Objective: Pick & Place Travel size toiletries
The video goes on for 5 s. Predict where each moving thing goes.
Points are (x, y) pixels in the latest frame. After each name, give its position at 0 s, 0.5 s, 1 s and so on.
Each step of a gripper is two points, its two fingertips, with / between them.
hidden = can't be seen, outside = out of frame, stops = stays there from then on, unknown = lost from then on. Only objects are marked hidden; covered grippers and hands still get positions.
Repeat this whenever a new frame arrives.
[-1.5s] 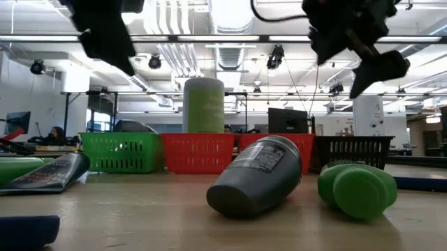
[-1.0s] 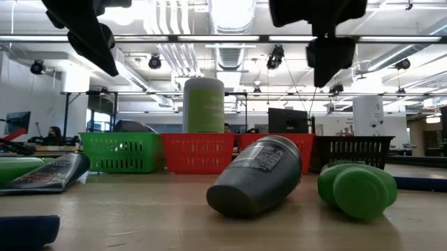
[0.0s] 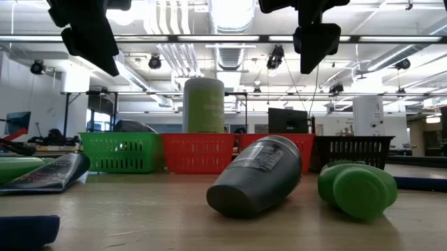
gray plastic bottle: (256, 176) (256, 176) (256, 176) (256, 176) (256, 176) (256, 176) (245, 176) (227, 117) (212, 37) (205, 26) (198, 15)
robot's left gripper: (116, 72)/(116, 53) (116, 72)/(116, 53) (89, 82)/(82, 65) (72, 81)/(59, 66) (72, 81)/(60, 66) (74, 81)/(63, 66) (74, 81)/(63, 66) (83, 76)/(71, 58) (146, 28)/(123, 40) (172, 4)/(159, 17) (172, 4)/(157, 16)
robot's right gripper: (304, 26)/(306, 72) (303, 24)/(309, 70) (326, 61)/(282, 84) (315, 85)/(246, 92) (301, 136)/(226, 131) (307, 174)/(228, 165) (289, 178)/(233, 170) (265, 123)/(236, 125) (226, 31)/(222, 53) (214, 7)/(212, 33) (210, 4)/(209, 30)

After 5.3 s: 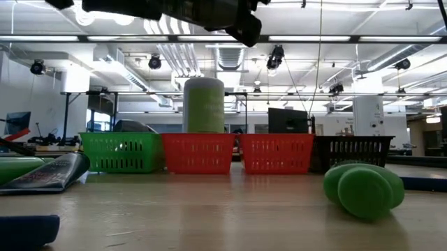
gray plastic bottle: (194, 8) (183, 5) (183, 5) (162, 25) (137, 68) (114, 109) (115, 120) (129, 125) (124, 131) stops
dark gray bottle: (134, 135) (134, 135) (134, 135) (134, 135) (134, 135) (137, 134) (152, 131) (157, 131) stops
robot's left gripper: (175, 3)/(161, 15) outside/(182, 8) outside/(188, 10) (163, 32)/(165, 38) (118, 78)/(133, 71) (108, 119)/(124, 113) (116, 123)/(134, 113) (126, 90)/(145, 79) (124, 45)/(131, 40) (126, 39)/(130, 35) (126, 39)/(130, 36)
robot's right gripper: outside/(207, 27) outside/(199, 21) outside/(202, 21) (235, 9)/(245, 42) (241, 18)/(255, 42) (244, 28)/(258, 51) (245, 30)/(258, 51) (269, 41)/(281, 62) (357, 72)/(358, 82) outside outside

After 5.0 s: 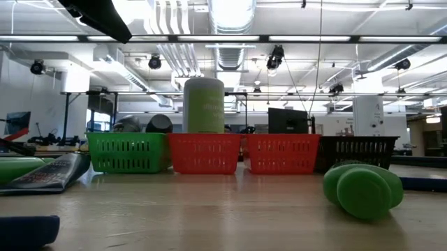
robot's left gripper: (126, 39)/(130, 36) (126, 39)/(130, 36) (127, 38)/(132, 35) (128, 37)/(132, 35) (128, 36)/(134, 34) (129, 36)/(134, 33) (129, 36)/(134, 33) (122, 44)/(123, 39) (44, 66)/outside outside outside
robot's right gripper: outside outside outside outside (355, 80)/(358, 83) (346, 130)/(349, 132) (336, 151)/(342, 153) (307, 109)/(326, 118) (319, 107)/(342, 117) (323, 103)/(345, 113) (337, 107)/(357, 115)

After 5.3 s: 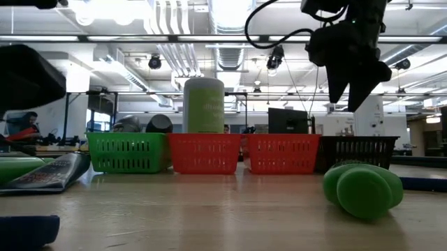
blue disposable razor: (21, 232) (21, 232) (17, 212) (80, 94) (218, 30) (250, 28) (254, 25) (254, 25) (258, 30) (266, 40) (292, 63)
robot's left gripper: outside outside outside (94, 80)/(90, 78) (221, 31)/(222, 28) (250, 29)/(251, 28) (255, 24)/(256, 22) (254, 24)/(255, 22) (254, 25)/(255, 23) (249, 35)/(252, 31) (234, 44)/(249, 31)
robot's right gripper: (334, 104)/(351, 112) (334, 100)/(348, 109) (339, 100)/(349, 108) (322, 18)/(315, 41) (314, 2)/(300, 29) (301, 5)/(287, 32) (276, 16)/(269, 35) (274, 22)/(269, 34) (272, 26)/(271, 30) (274, 29)/(273, 31) (311, 63)/(310, 64)

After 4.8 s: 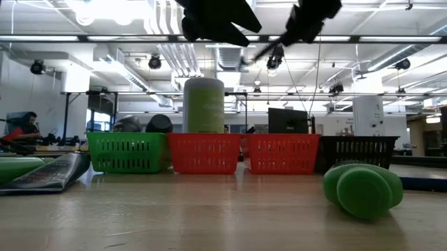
blue disposable razor: (271, 46) (324, 89) (346, 117) (342, 127) hidden hidden hidden hidden hidden hidden hidden
robot's left gripper: (244, 41)/(255, 28) (224, 49)/(241, 31) (215, 50)/(231, 28) (208, 47)/(226, 24) (206, 47)/(223, 25) (205, 47)/(222, 25) (203, 48)/(221, 27) (202, 49)/(220, 28) (188, 57)/(197, 37) (163, 43)/(167, 22) (140, 42)/(137, 24)
robot's right gripper: (286, 44)/(285, 46) (368, 70)/(367, 72) (359, 101)/(359, 104) (334, 105)/(339, 112) (335, 107)/(341, 116) (316, 136)/(318, 136) (323, 140)/(323, 140) (319, 122)/(319, 122) (389, 85)/(385, 94) (415, 147)/(404, 158) (414, 185)/(391, 185)

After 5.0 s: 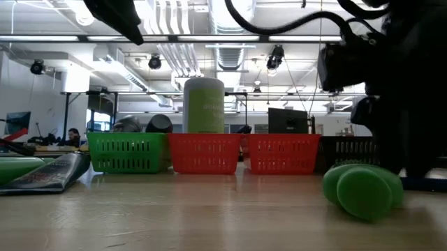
blue disposable razor: (413, 183) (414, 176) (405, 147) (348, 107) hidden hidden hidden hidden hidden hidden hidden
robot's left gripper: (141, 41)/(139, 24) (135, 41)/(129, 27) (115, 26)/(110, 6) (108, 42)/(101, 21) (110, 26)/(101, 1) (109, 28)/(100, 3) (109, 29)/(99, 3) (107, 28)/(94, 1) (111, 28)/outside (118, 31)/(115, 3) (119, 34)/(117, 7)
robot's right gripper: (412, 179)/(389, 181) (408, 193)/(398, 192) (394, 149)/(394, 150) (334, 107)/(337, 108) (329, 135)/(332, 135) (320, 123)/(337, 125) (394, 66)/(407, 84) outside outside outside outside

